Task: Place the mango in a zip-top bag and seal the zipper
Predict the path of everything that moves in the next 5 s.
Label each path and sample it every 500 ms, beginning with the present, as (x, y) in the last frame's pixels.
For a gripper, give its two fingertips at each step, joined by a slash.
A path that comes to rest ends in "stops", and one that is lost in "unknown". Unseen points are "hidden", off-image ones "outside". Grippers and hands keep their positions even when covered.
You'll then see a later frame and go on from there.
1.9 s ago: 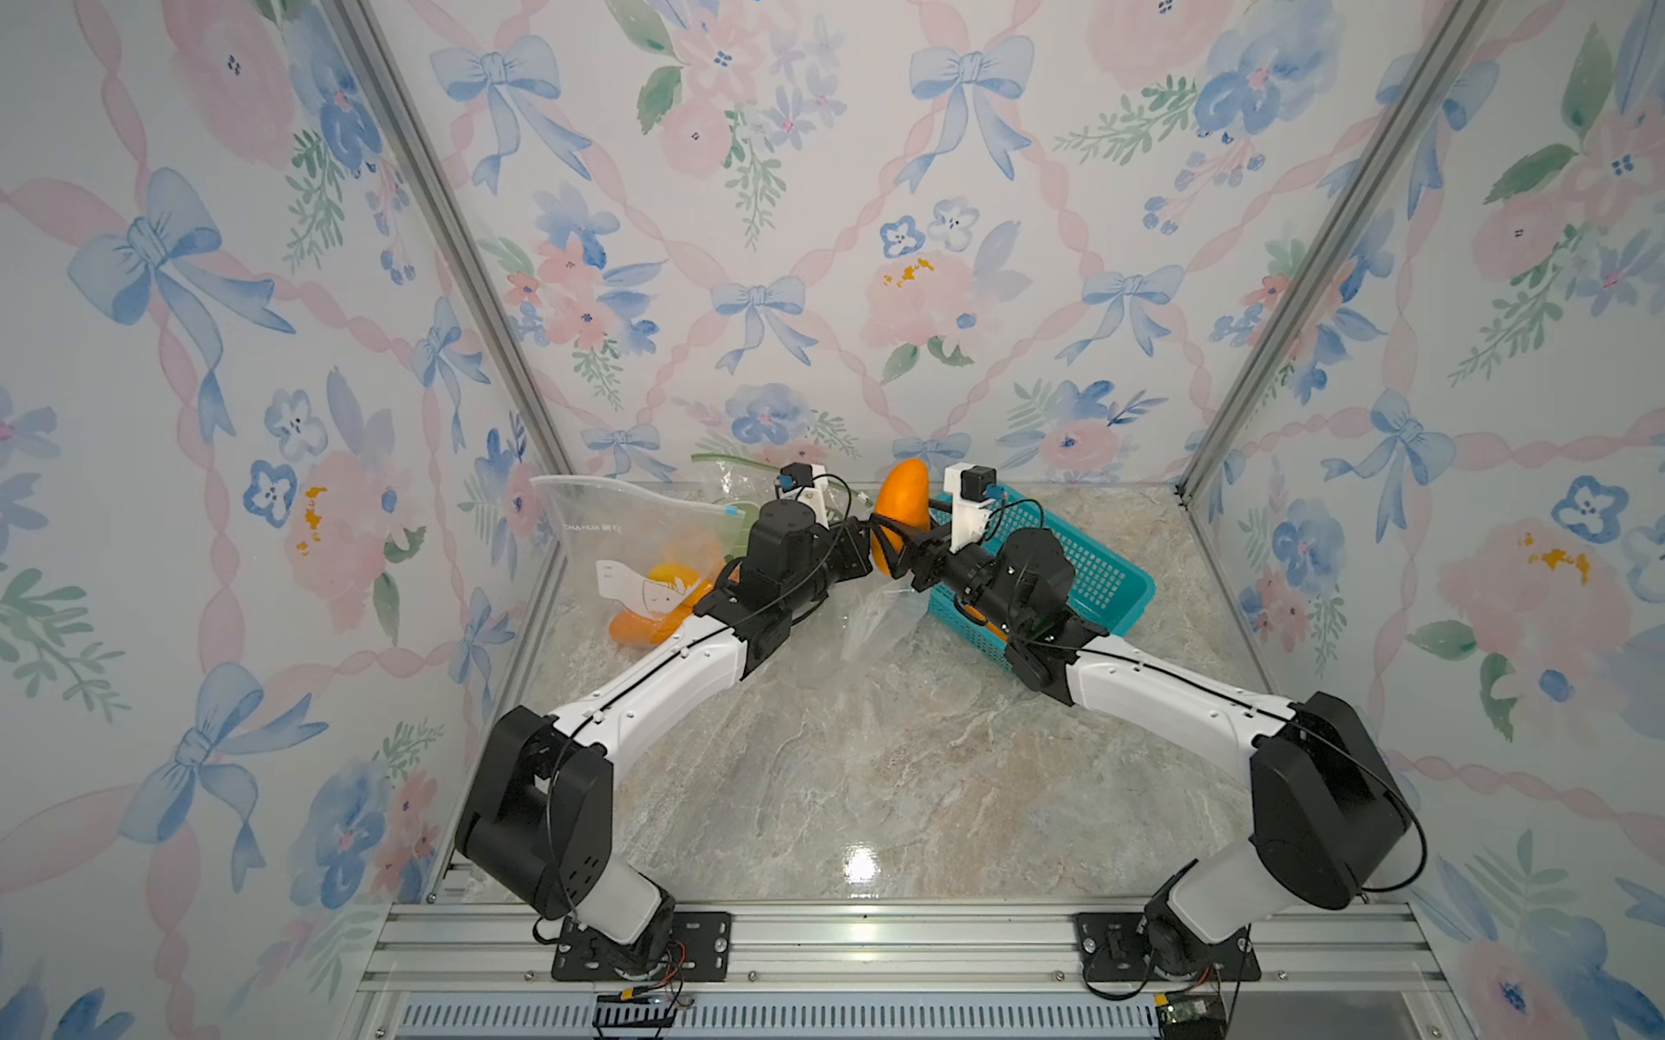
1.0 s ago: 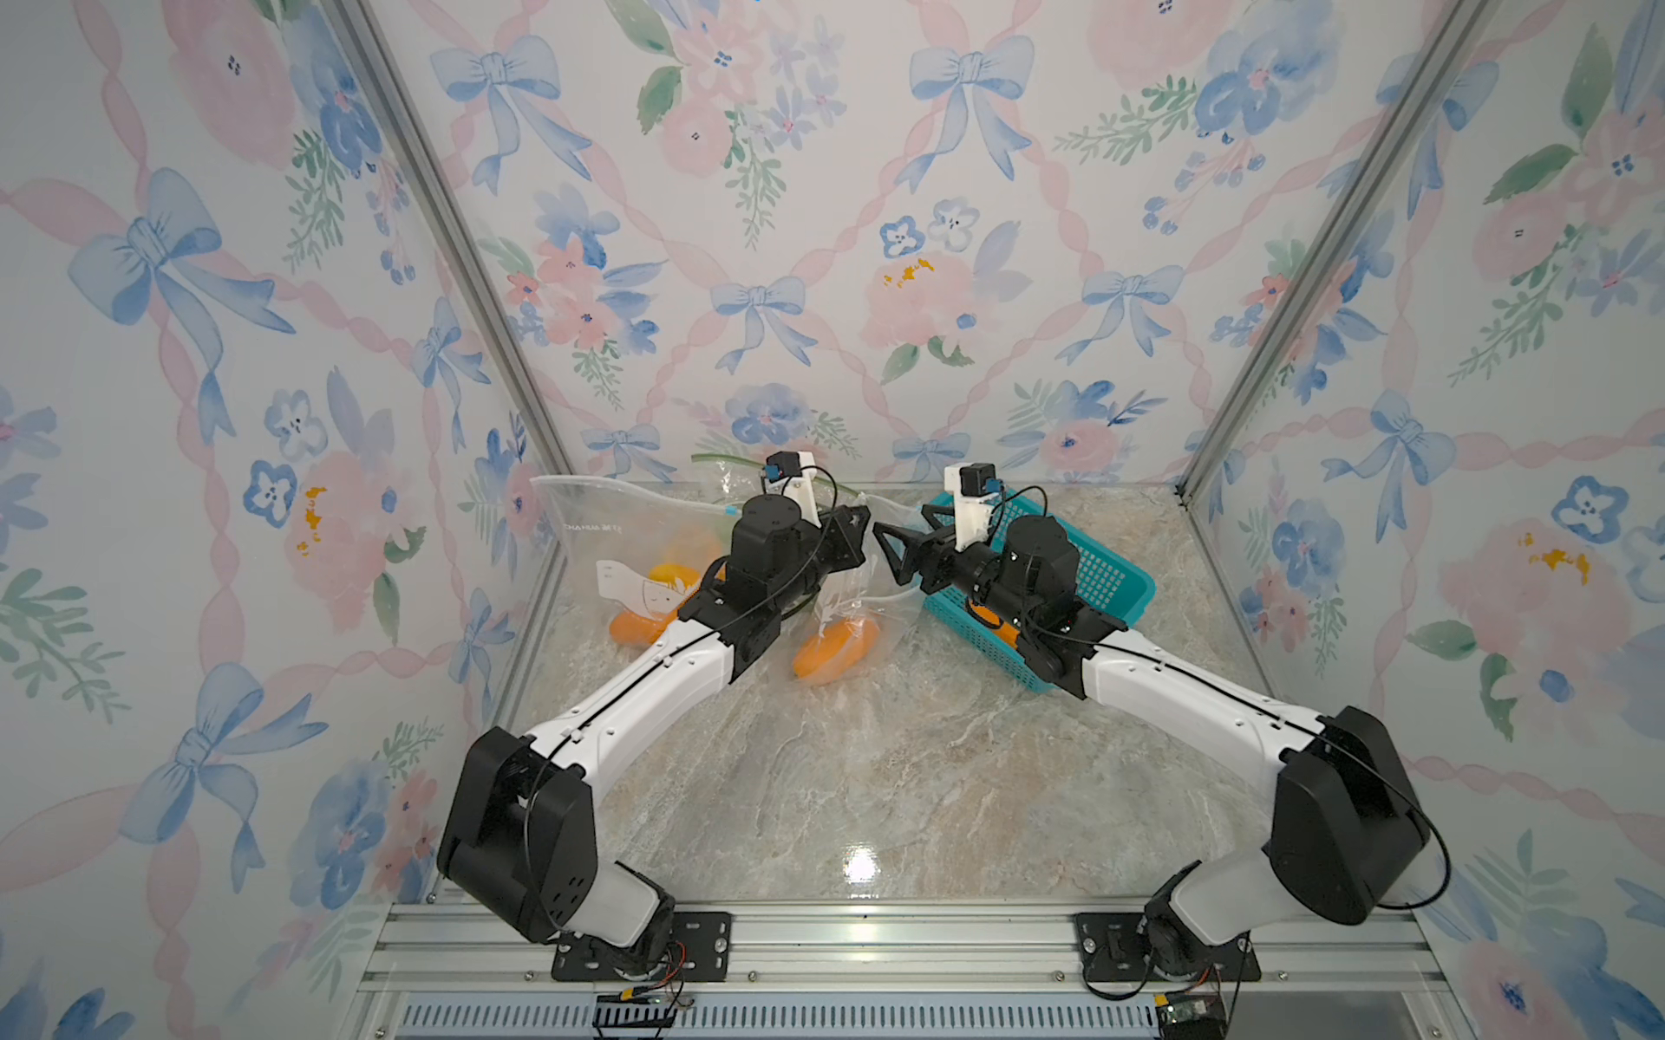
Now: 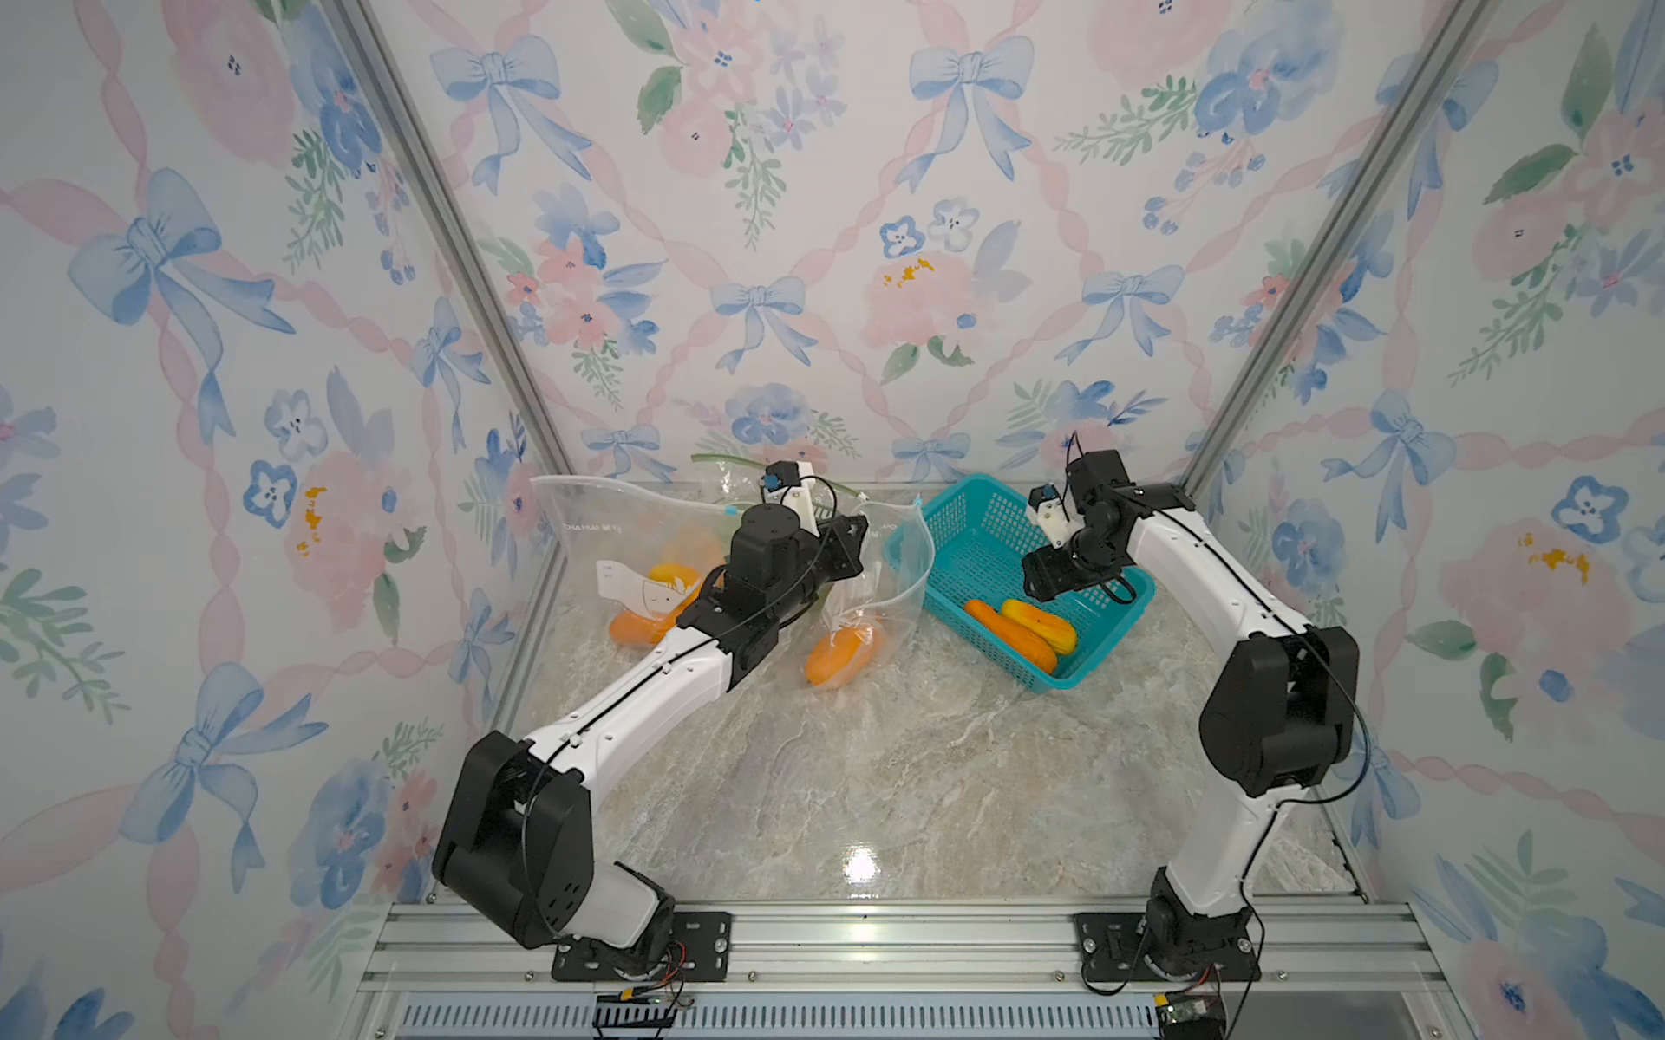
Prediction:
yellow mango: (1041, 627) (1041, 627) (1049, 627) (1050, 624) (1039, 576) (997, 539) (937, 529) (889, 520) (884, 520) (883, 550) (878, 616)
robot's right gripper: (1027, 591)/(1069, 577) (1026, 620)/(1066, 602) (1024, 618)/(1057, 604) (1028, 623)/(1051, 614) (1020, 572)/(1046, 563) (985, 506)/(1014, 499) (933, 500)/(963, 491) (862, 517)/(890, 502) (861, 511)/(890, 497) (863, 524)/(892, 512) (853, 528)/(902, 510)

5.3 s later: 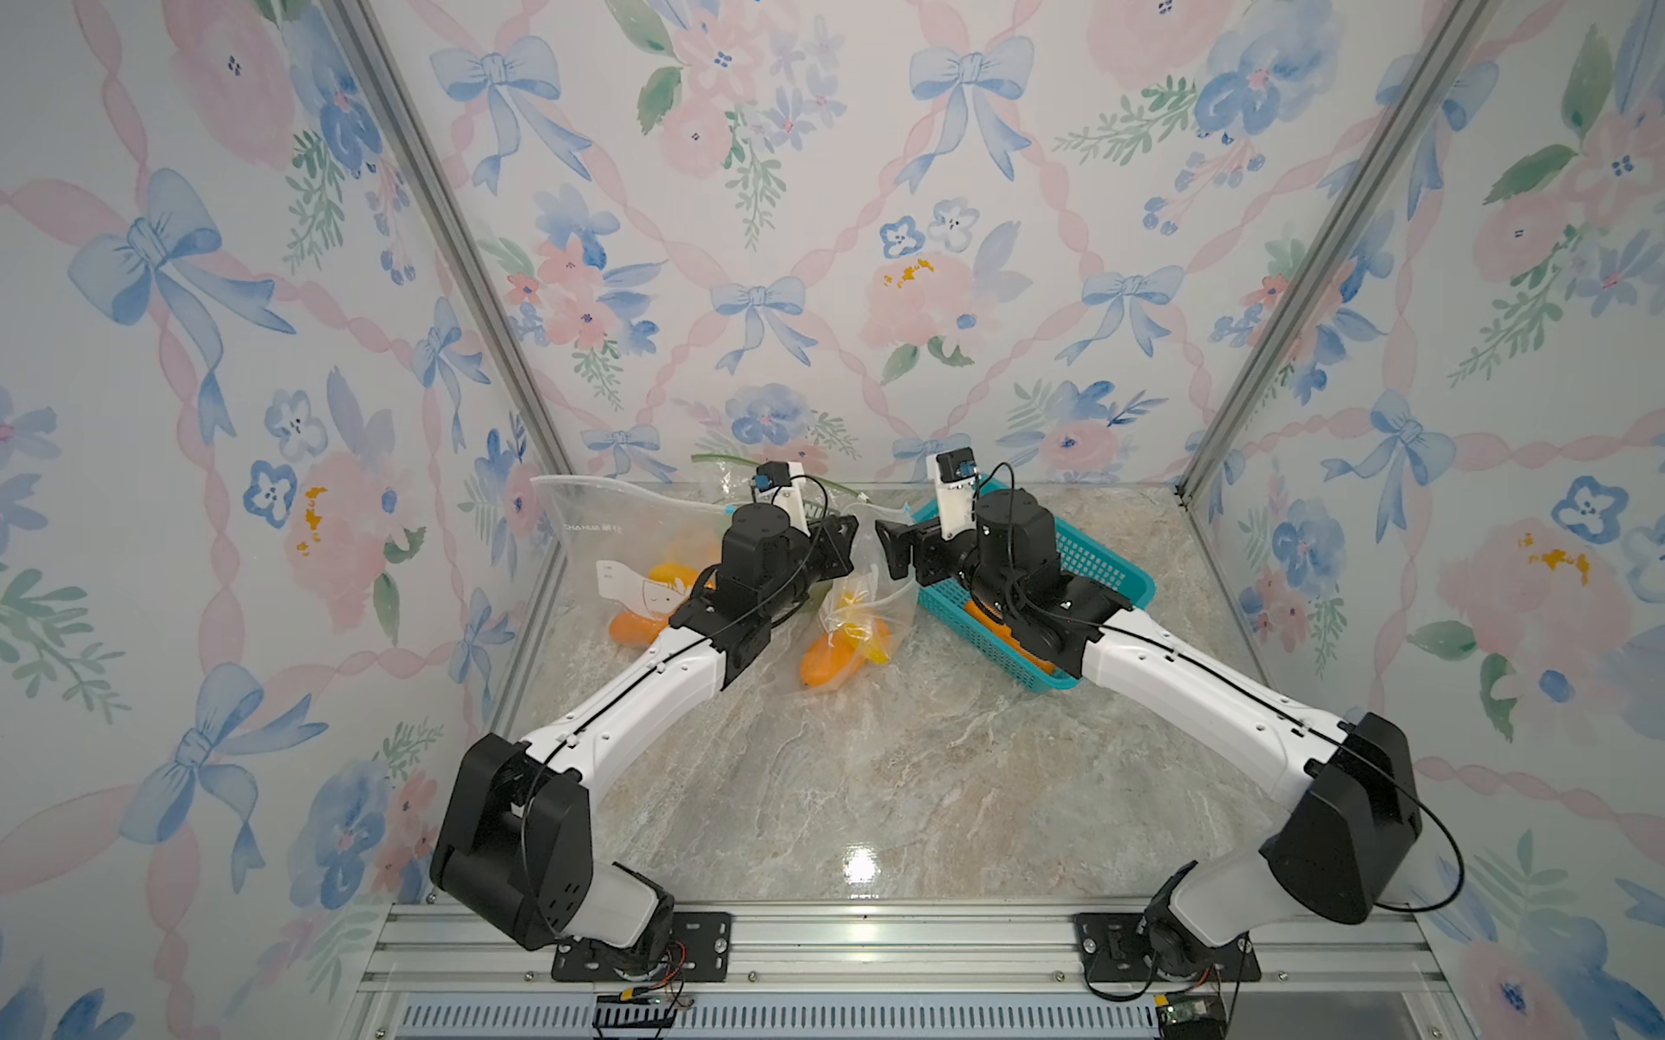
long orange mango: (1009, 634) (1009, 634) (1009, 634) (1011, 633) (1017, 629) (1022, 629) (1026, 606) (1005, 546) (955, 514) (894, 512) (884, 575)
robot's right gripper: (880, 522)/(943, 503) (1009, 515)/(1076, 503) (1038, 600)/(1088, 581) (1006, 636)/(1046, 612) (989, 632)/(1025, 614) (991, 624)/(1024, 609) (994, 604)/(1022, 592) (976, 520)/(1010, 508) (930, 481)/(965, 464) (863, 483)/(897, 461) (849, 522)/(884, 495)

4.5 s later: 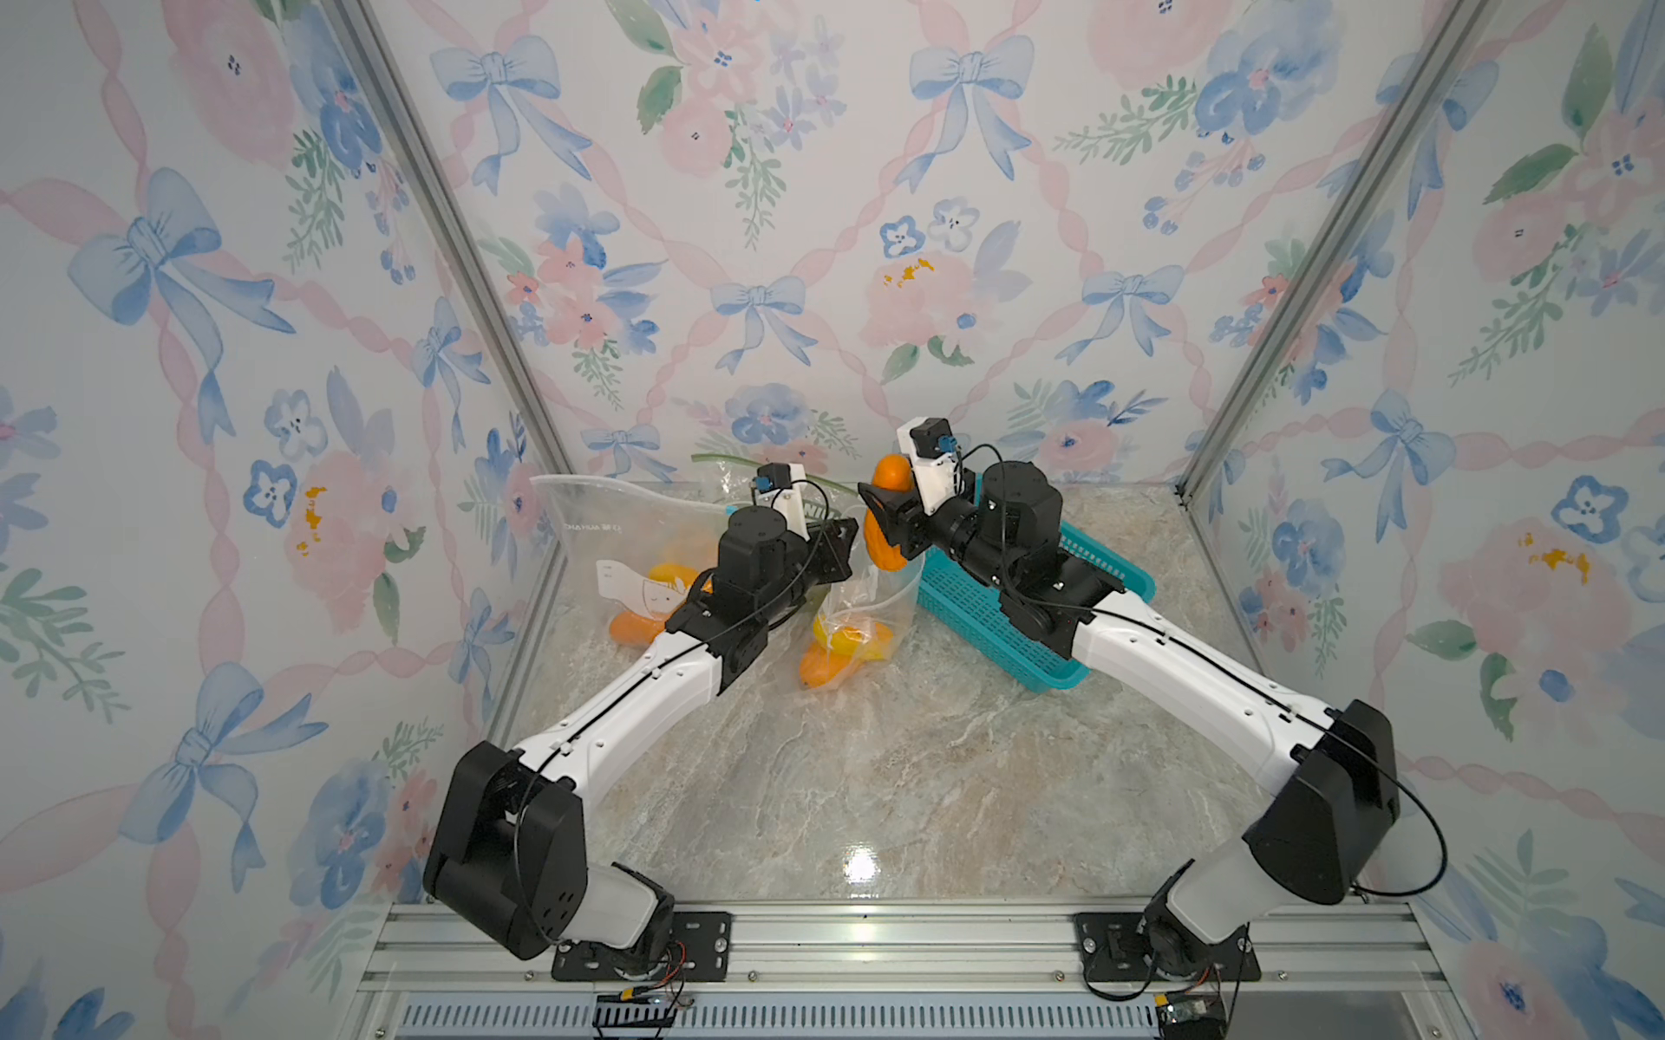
orange mango: (832, 660) (830, 660) (830, 660) (828, 660) (827, 660) (843, 655) (865, 647) (876, 641) (895, 680) (895, 694) (883, 692)
yellow mango: (851, 634) (849, 638) (842, 645) (846, 657) (848, 662) (867, 657) (893, 648) (911, 642) (932, 652) stops
long orange mango: (890, 512) (884, 580) (880, 600) (881, 604) (882, 608) (883, 618) (884, 631) (886, 641) (918, 692) (915, 704) (901, 702)
clear zip-top bag with white label: (858, 595) (857, 597) (856, 596) (856, 595) (856, 595) (869, 597) (888, 599) (904, 606) (940, 626) (948, 636) (940, 642)
robot's left gripper: (855, 524)/(855, 524) (851, 523)/(852, 523) (848, 522)/(849, 521) (848, 522)/(849, 521) (850, 522)/(850, 522) (851, 520)/(857, 519) (741, 477)/(767, 469) (716, 496)/(746, 490) (789, 527)/(818, 552) (840, 577)/(865, 620) (835, 569)/(859, 600)
robot's right gripper: (861, 485)/(894, 464) (848, 524)/(885, 495) (855, 531)/(902, 496) (910, 521)/(950, 514) (899, 559)/(919, 557) (902, 554)/(903, 554) (906, 521)/(907, 520) (901, 545)/(901, 543) (929, 532)/(929, 531) (907, 556)/(907, 554) (897, 568)/(897, 566)

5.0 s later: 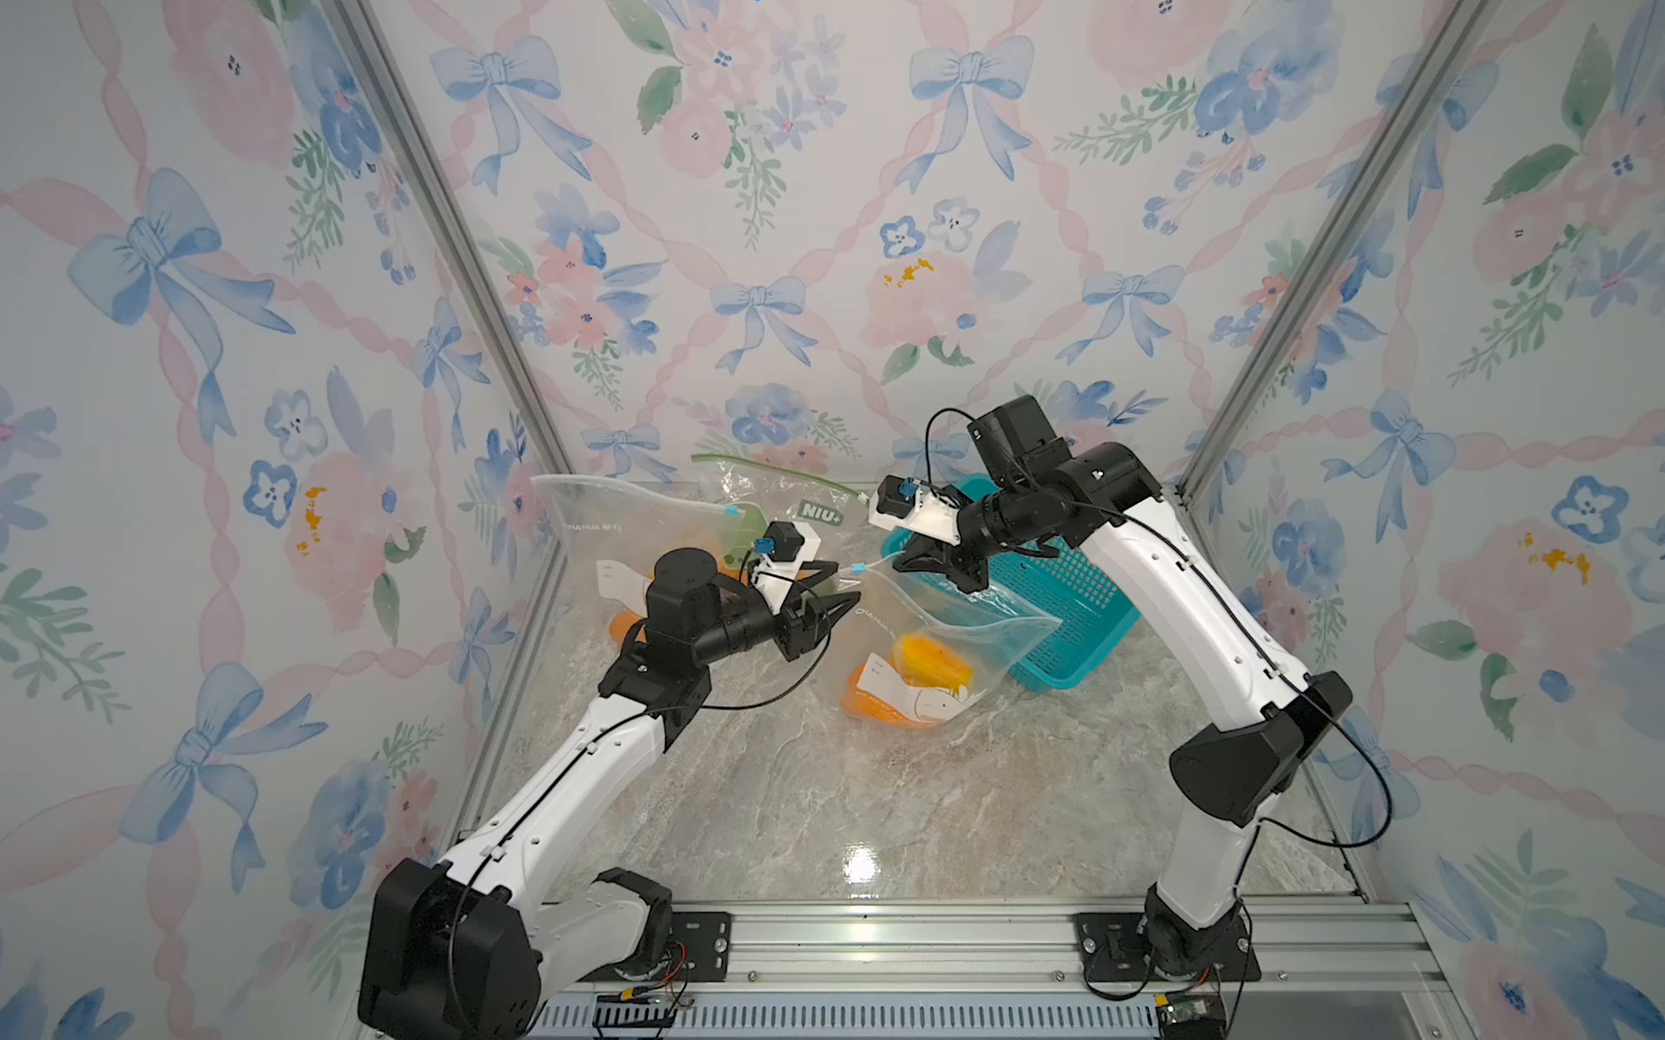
orange mango: (882, 692) (882, 692) (879, 684) (862, 678) (840, 676) stops
yellow mango: (931, 663) (931, 663) (931, 660) (912, 660) (892, 660) (890, 660) (888, 658) stops
long orange mango: (900, 702) (900, 702) (898, 694) (877, 692) (856, 692) stops
clear zip-top bag with white label: (939, 642) (939, 642) (942, 634) (925, 633) (905, 637) (905, 634) (901, 634) (899, 634) (896, 632) (888, 630) (874, 622)
robot's left gripper: (837, 569)/(859, 597) (850, 573)/(857, 584) (853, 566)/(854, 567) (852, 564)/(853, 564) (848, 561)/(848, 562) (843, 557)/(843, 558) (843, 556)/(844, 557) (838, 553)/(839, 554) (833, 551)/(833, 552) (817, 551)/(818, 552) (793, 541)/(794, 541)
robot's right gripper: (896, 568)/(896, 566) (895, 569)/(895, 568) (895, 579)/(896, 553) (912, 543)/(919, 503) (851, 552)/(853, 530) (847, 554)/(850, 529) (832, 557)/(834, 534) (831, 557)/(832, 544) (832, 556)/(832, 549) (855, 558)/(855, 551) (897, 561)/(898, 555)

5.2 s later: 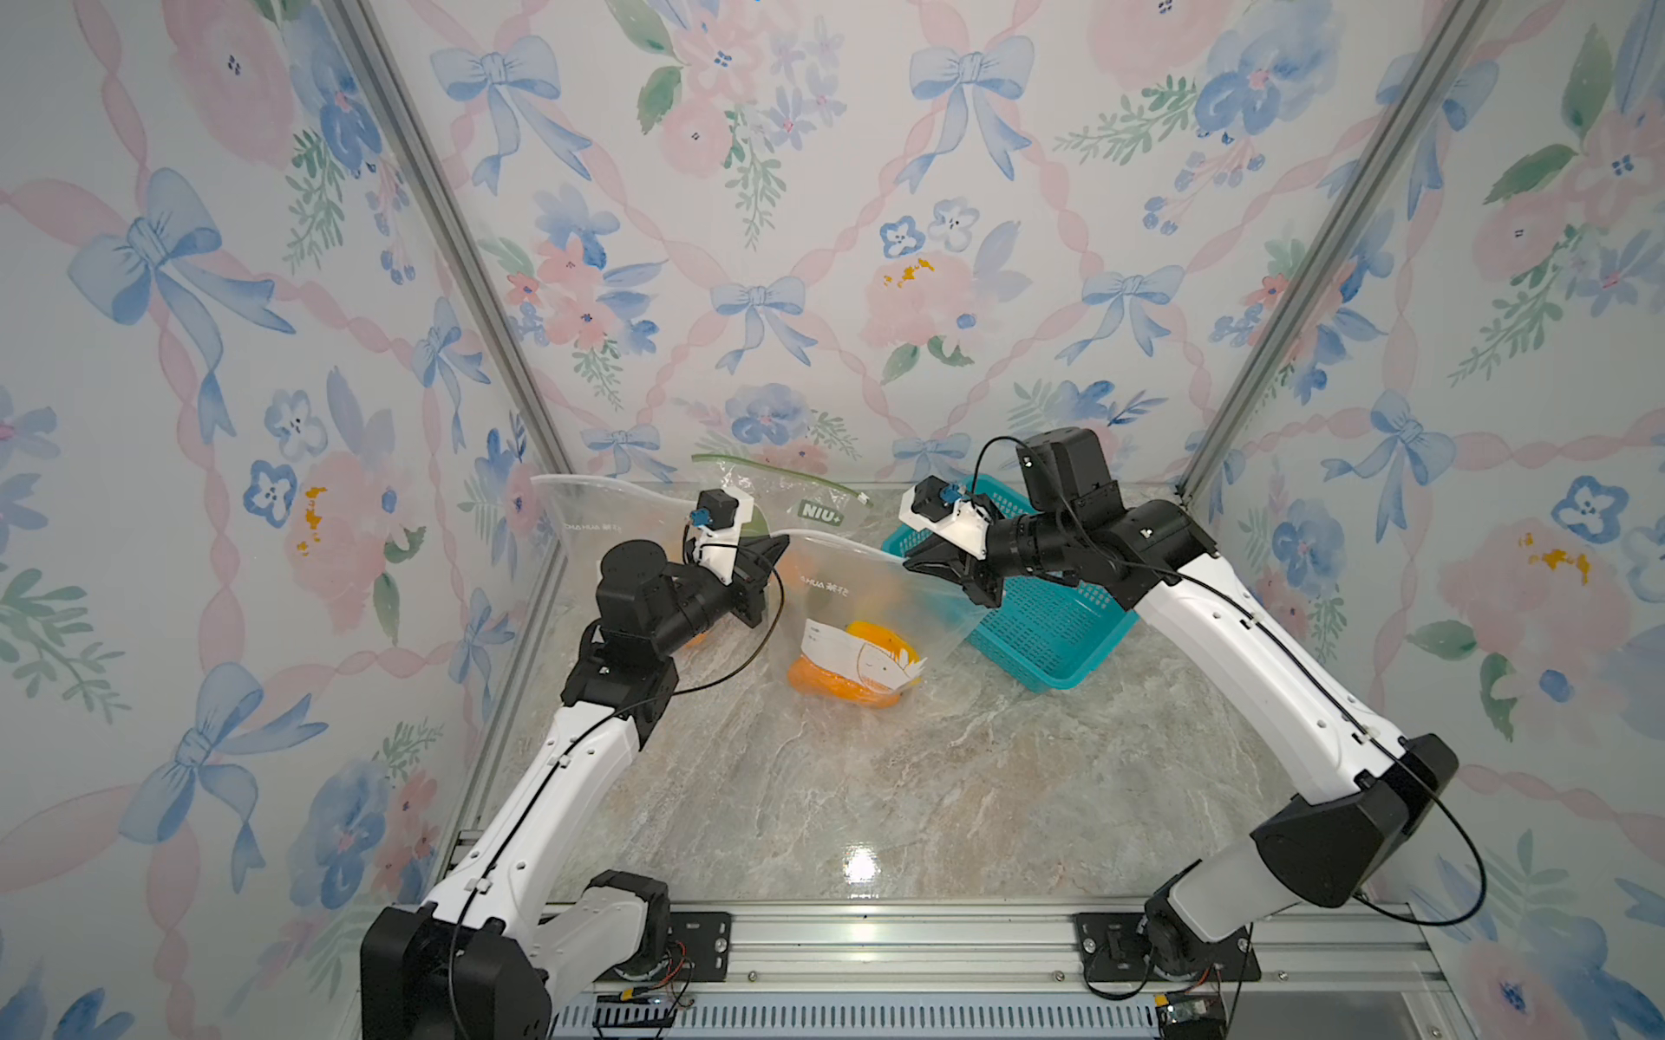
orange mango: (830, 671) (823, 663) (819, 663) (815, 664) (812, 666) (813, 657) (833, 656) (870, 667) (898, 676) stops
yellow mango: (879, 647) (870, 637) (865, 637) (854, 638) (835, 640) (850, 633) (887, 636) (924, 645) (942, 640) stops
long orange mango: (845, 681) (839, 671) (835, 671) (832, 669) (825, 666) (829, 661) (850, 666) (888, 679) (921, 684) stops
clear zip-top bag with white label: (869, 619) (858, 610) (850, 608) (844, 602) (835, 590) (857, 596) (908, 610) (949, 618) stops
robot's left gripper: (784, 538)/(785, 539) (762, 531)/(763, 531) (754, 531)/(755, 531) (751, 532)/(752, 532) (744, 530)/(745, 530) (775, 534)/(775, 534) (852, 508)/(853, 509) (900, 516)/(901, 516) (884, 528)/(890, 528) (778, 510)/(833, 503) (614, 614)/(679, 581)
robot's right gripper: (910, 563)/(911, 557) (940, 563)/(942, 557) (951, 562)/(953, 556) (955, 565)/(958, 556) (952, 582)/(972, 532) (962, 554)/(1001, 494) (1059, 492)/(1118, 466) (1083, 480)/(1152, 466) (1074, 481)/(1141, 470) (1099, 510)/(1169, 520) (1150, 632)/(1217, 666)

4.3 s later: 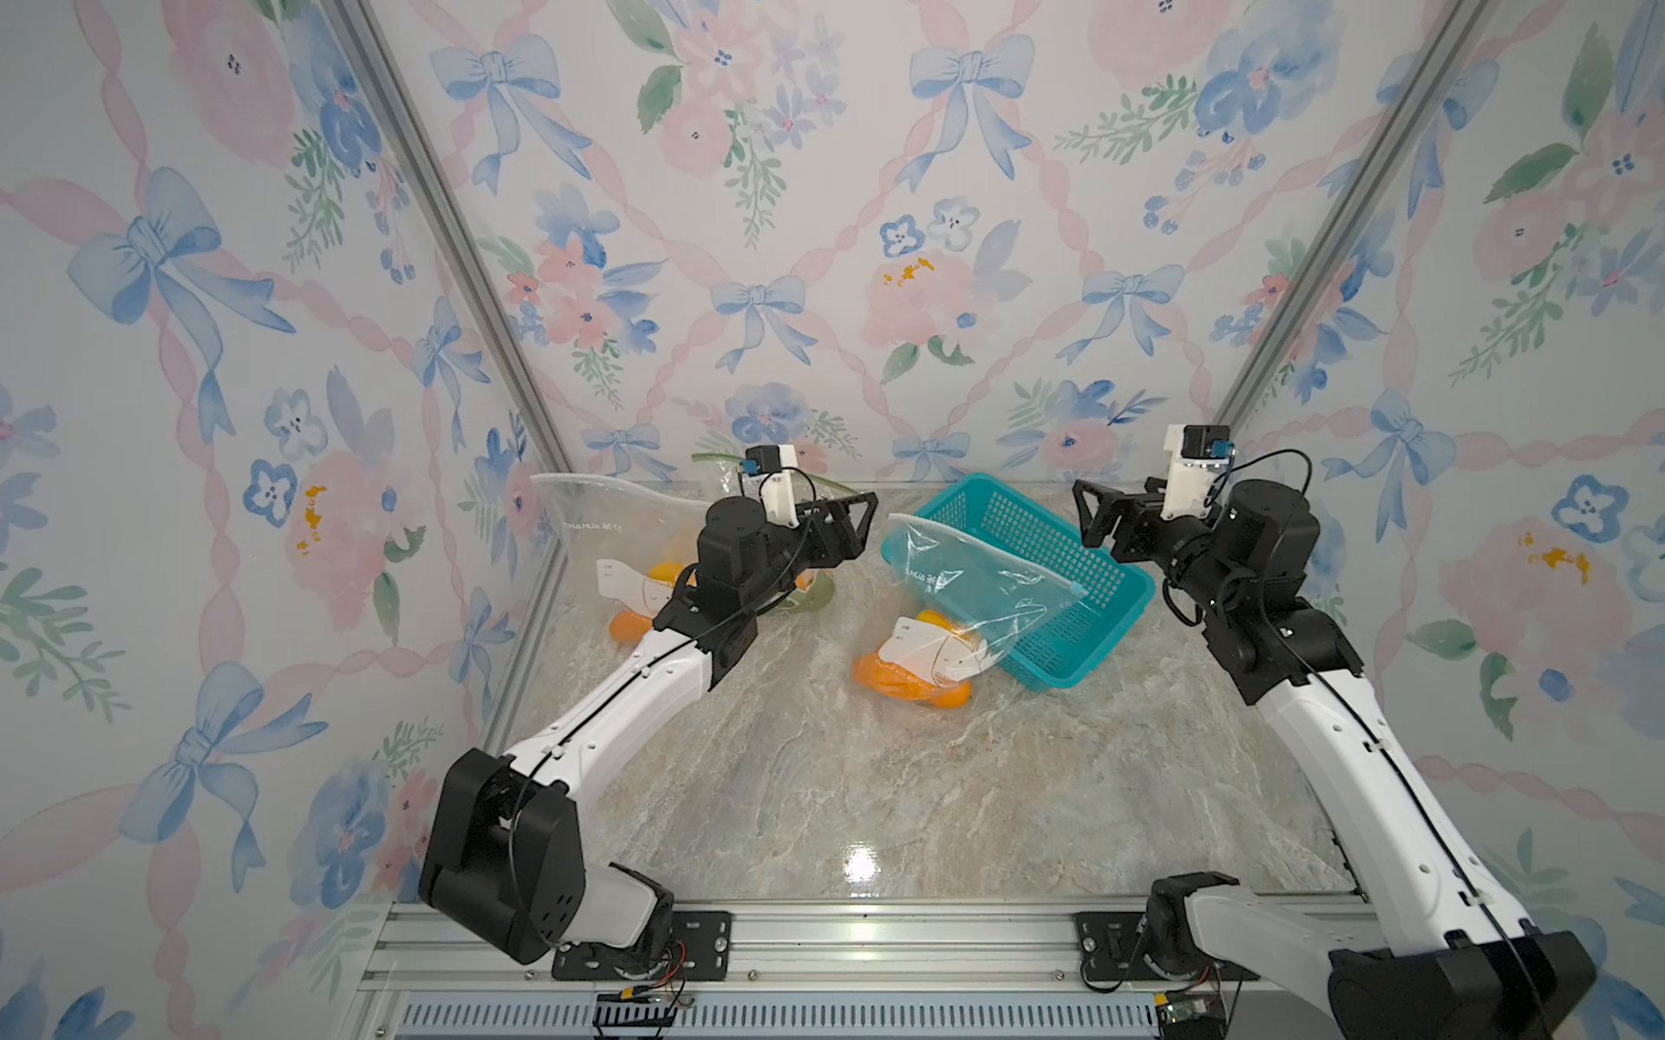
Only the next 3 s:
teal plastic basket: (1025, 580) (1019, 577) (1013, 575) (1007, 572) (1002, 569) stops
robot's left gripper: (830, 505)/(875, 500) (652, 588)/(716, 564) (597, 655)/(657, 619) (598, 667)/(662, 642) (629, 646)/(694, 637) (656, 631)/(719, 631) (652, 633)/(716, 630)
robot's right gripper: (1078, 485)/(1147, 483) (1150, 598)/(1219, 630) (1146, 636)/(1212, 669) (1111, 630)/(1179, 649) (1108, 626)/(1176, 643) (1103, 622)/(1172, 637) (1086, 625)/(1154, 636)

